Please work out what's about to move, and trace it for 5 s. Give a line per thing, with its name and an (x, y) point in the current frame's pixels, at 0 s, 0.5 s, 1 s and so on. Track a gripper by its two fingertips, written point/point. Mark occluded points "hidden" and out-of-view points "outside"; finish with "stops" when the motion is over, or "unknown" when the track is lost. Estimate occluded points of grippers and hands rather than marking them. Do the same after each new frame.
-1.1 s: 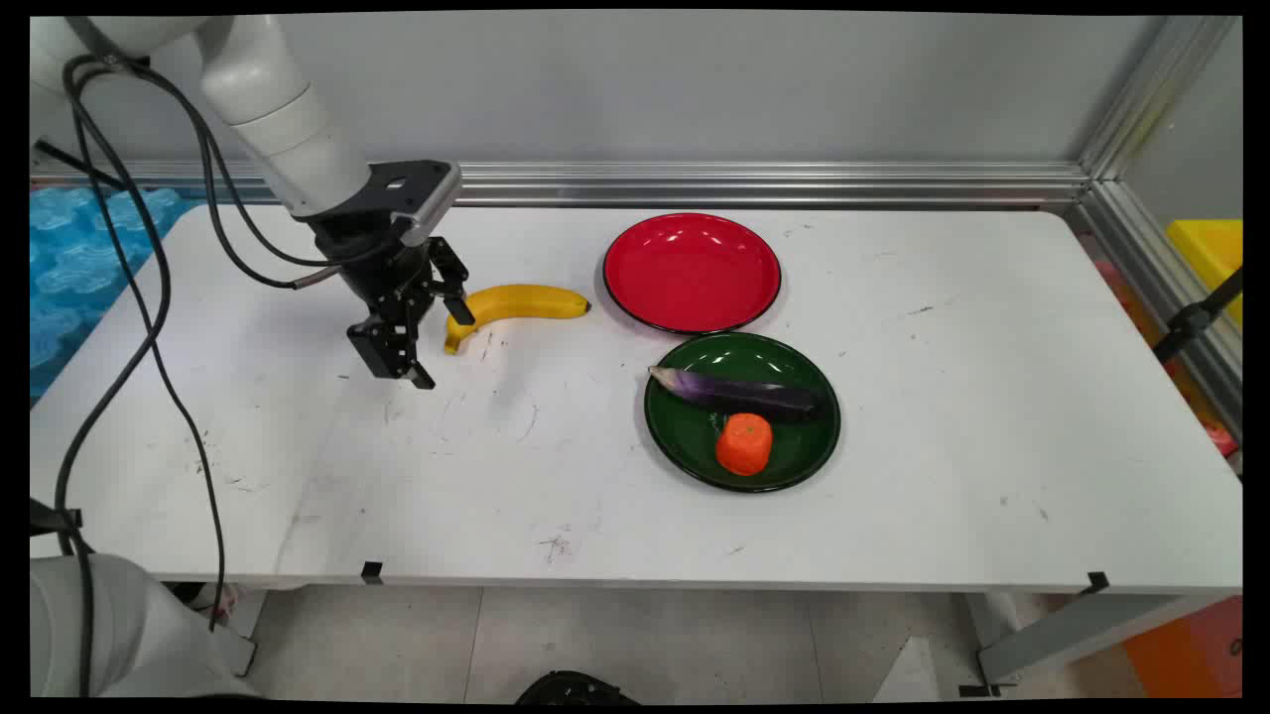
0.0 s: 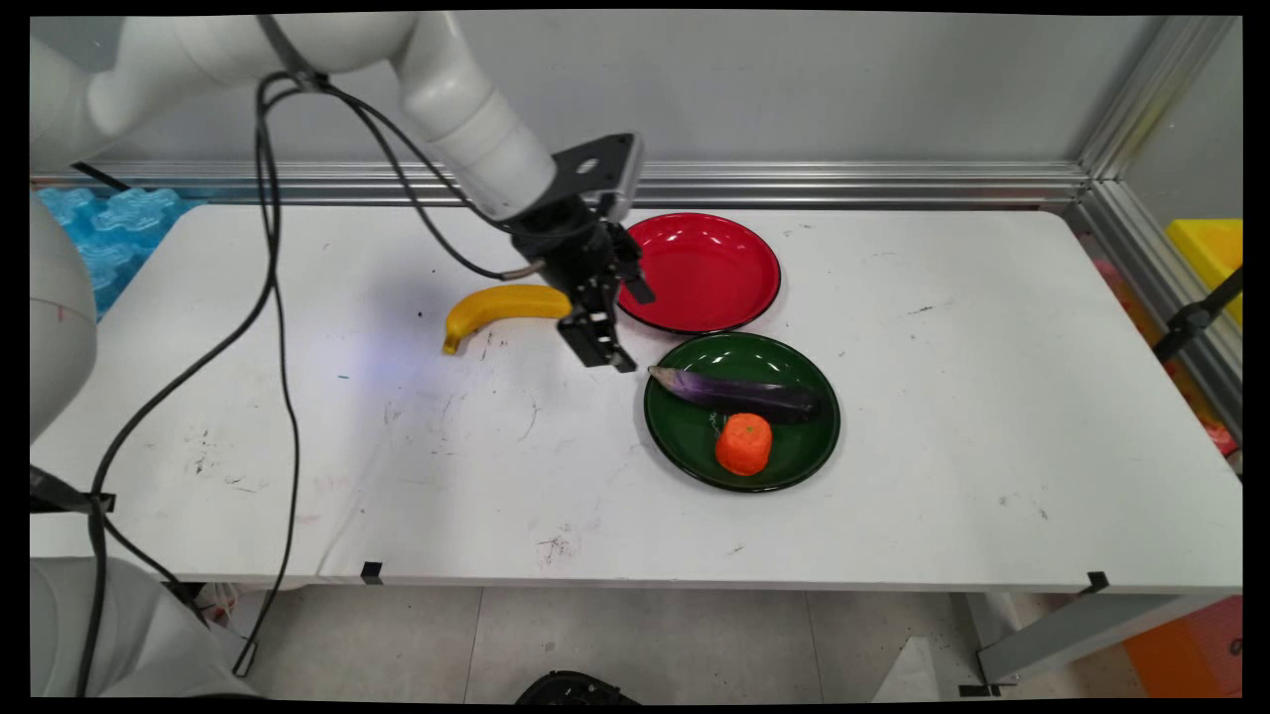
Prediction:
purple eggplant: (740, 395) (740, 395) (740, 395) (740, 395) (740, 394) (740, 390) (742, 356) (733, 312) (713, 283) (696, 271) (686, 261)
black robot gripper: (629, 369)/(649, 299) (673, 386)/(689, 319) (683, 401)/(701, 337) (687, 411)/(704, 354) (690, 410)/(704, 368) (691, 400)/(701, 375) (692, 366)/(702, 340) (685, 319)/(695, 296) (669, 290)/(679, 268) (656, 277)/(666, 255) (646, 269)/(656, 247)

